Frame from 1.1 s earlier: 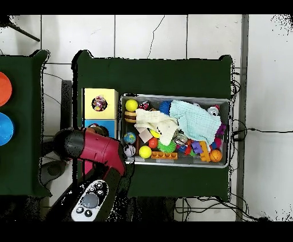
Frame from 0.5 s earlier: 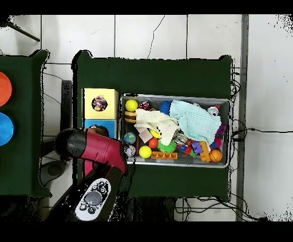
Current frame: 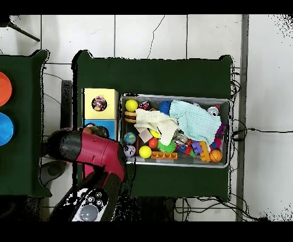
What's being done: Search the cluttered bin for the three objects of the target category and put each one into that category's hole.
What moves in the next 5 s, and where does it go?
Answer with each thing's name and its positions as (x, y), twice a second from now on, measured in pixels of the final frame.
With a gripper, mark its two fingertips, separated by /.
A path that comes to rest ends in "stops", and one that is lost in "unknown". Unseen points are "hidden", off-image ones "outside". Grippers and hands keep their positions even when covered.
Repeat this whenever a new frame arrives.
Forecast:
gripper: (105, 132)/(105, 132) (113, 125)/(113, 125) (136, 123)/(136, 123) (159, 124)/(164, 131) (161, 126)/(168, 134) (165, 122)/(171, 129) (169, 124)/(176, 131) (168, 126)/(175, 132) (165, 125)/(171, 132) (164, 125)/(171, 131) (169, 124)/(176, 130)

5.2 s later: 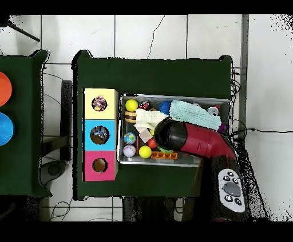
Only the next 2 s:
gripper: (172, 124)/(179, 131) (179, 124)/(185, 131) (183, 126)/(190, 133) (192, 128)/(198, 135) (195, 126)/(201, 133)

